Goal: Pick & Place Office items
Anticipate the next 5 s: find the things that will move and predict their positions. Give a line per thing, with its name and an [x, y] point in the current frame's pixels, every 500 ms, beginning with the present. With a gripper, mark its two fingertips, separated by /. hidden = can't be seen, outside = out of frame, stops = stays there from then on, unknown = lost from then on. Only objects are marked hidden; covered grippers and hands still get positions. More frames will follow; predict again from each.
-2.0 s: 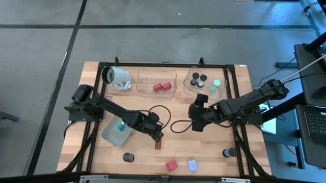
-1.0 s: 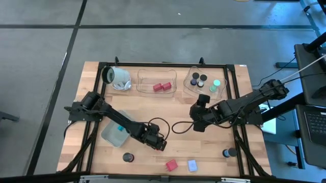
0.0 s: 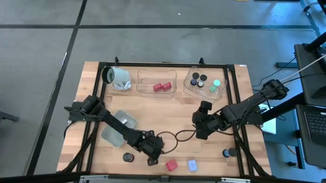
small flat red item: hidden hidden [159, 144] [159, 137] hidden hidden hidden hidden hidden hidden hidden
robot's left gripper: [158, 145]/[159, 154] [163, 145]/[163, 154] [162, 143]/[162, 152] [162, 133]/[161, 142] [162, 136]/[168, 142] [157, 131]/[164, 136] [157, 131]/[162, 135] [159, 132]/[162, 136] [147, 125]/[151, 129] [121, 135]/[125, 138] [114, 135]/[118, 138]

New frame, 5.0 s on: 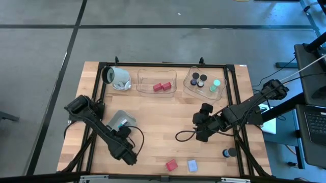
robot's left gripper: [114, 135]/[118, 138] [116, 134]/[119, 138] [115, 133]/[120, 137] [115, 129]/[120, 134] [143, 136]/[148, 142] [151, 123]/[155, 130] [149, 121]/[153, 128] [149, 121]/[154, 127] stops
robot's right gripper: [193, 128]/[196, 117] [193, 128]/[196, 117] [193, 128]/[195, 117] [194, 128]/[196, 118] [196, 138]/[197, 127] [193, 150]/[198, 140] [192, 159]/[201, 153] [188, 162]/[198, 158] [189, 163]/[196, 154] [194, 176]/[191, 162] [194, 173]/[191, 160]

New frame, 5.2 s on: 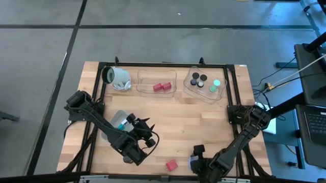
light blue charger: [193, 162] [193, 162] [192, 161] [192, 160] [191, 159] [191, 159] hidden hidden hidden [187, 125] [187, 127]
robot's left gripper: [150, 118]/[154, 124] [150, 119]/[154, 124] [150, 119]/[154, 124] [150, 119]/[154, 124] [150, 119]/[154, 124] [150, 119]/[154, 125] [150, 119]/[154, 125] [160, 126]/[164, 132] [180, 124]/[185, 132] [185, 123]/[190, 129] [187, 125]/[189, 127]
robot's right gripper: [193, 169]/[191, 156] [192, 169]/[191, 155] [192, 164]/[193, 151] [198, 165]/[191, 154] [195, 162]/[187, 153] [193, 163]/[187, 156] [191, 164]/[188, 157] [188, 150]/[187, 140] [187, 133]/[188, 124] [186, 128]/[186, 120] [186, 129]/[186, 120]

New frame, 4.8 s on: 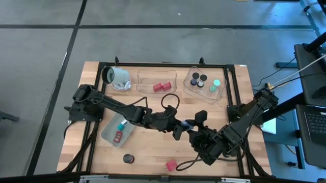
light blue charger: [187, 125] [187, 129] [179, 104] hidden hidden hidden hidden [147, 83] hidden [147, 83] [147, 83]
robot's left gripper: [186, 124]/[189, 127] [186, 127]/[188, 129] [177, 103]/[180, 105] [157, 79]/[160, 80] [147, 81]/[150, 83] [145, 82]/[148, 84] [146, 81]/[149, 83] [149, 76]/[154, 80] [162, 107]/[164, 113] [171, 140]/[174, 151] [167, 142]/[169, 152]
robot's right gripper: [186, 128]/[186, 120] [188, 137]/[188, 125] [200, 130]/[202, 116] [202, 128]/[203, 114] [200, 124]/[203, 110] [199, 123]/[202, 109] [199, 123]/[202, 109] [200, 124]/[202, 110] [200, 125]/[203, 112] [200, 125]/[203, 111] [190, 143]/[192, 129]

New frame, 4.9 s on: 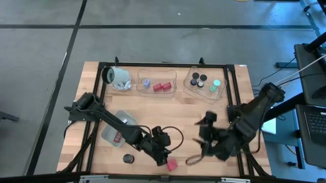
pink charger: [172, 165] [172, 165] [172, 165] [172, 164] [177, 149] [184, 131] [187, 124] [185, 121] [184, 120] [184, 121] [182, 111]
robot's left gripper: [169, 142]/[171, 153] [161, 142]/[162, 153] [159, 142]/[161, 153] [158, 142]/[161, 152] [160, 136]/[164, 146] [175, 124]/[180, 132] [181, 121]/[186, 128] [185, 118]/[189, 125] [185, 121]/[187, 126] stops
robot's right gripper: [193, 137]/[195, 123] [179, 165]/[178, 151] [173, 170]/[169, 158] [172, 169]/[168, 159] [175, 159]/[173, 151] [185, 134]/[184, 126] [186, 127]/[186, 119] [185, 122]/[185, 115] [182, 122]/[183, 114] [182, 122]/[182, 115] [183, 135]/[182, 121]

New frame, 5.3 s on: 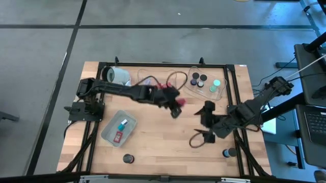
pink charger: [180, 103] [162, 84] [160, 84] [158, 83] [156, 83] stops
robot's left gripper: [180, 105]/[182, 108] [156, 78]/[159, 80] [154, 80]/[157, 82] [154, 79]/[157, 83] [155, 75]/[158, 79] [157, 97]/[159, 103] [156, 114]/[158, 120] [156, 117]/[157, 123] [156, 117]/[157, 123] [156, 116]/[158, 122] [157, 114]/[158, 120]
robot's right gripper: [193, 128]/[193, 114] [194, 126]/[195, 113] [194, 126]/[195, 113] [194, 126]/[195, 113] [205, 135]/[206, 123] [218, 145]/[222, 134] [224, 154]/[231, 141] [226, 156]/[233, 143] [230, 161]/[236, 148] [229, 159]/[233, 148] [229, 157]/[232, 149]

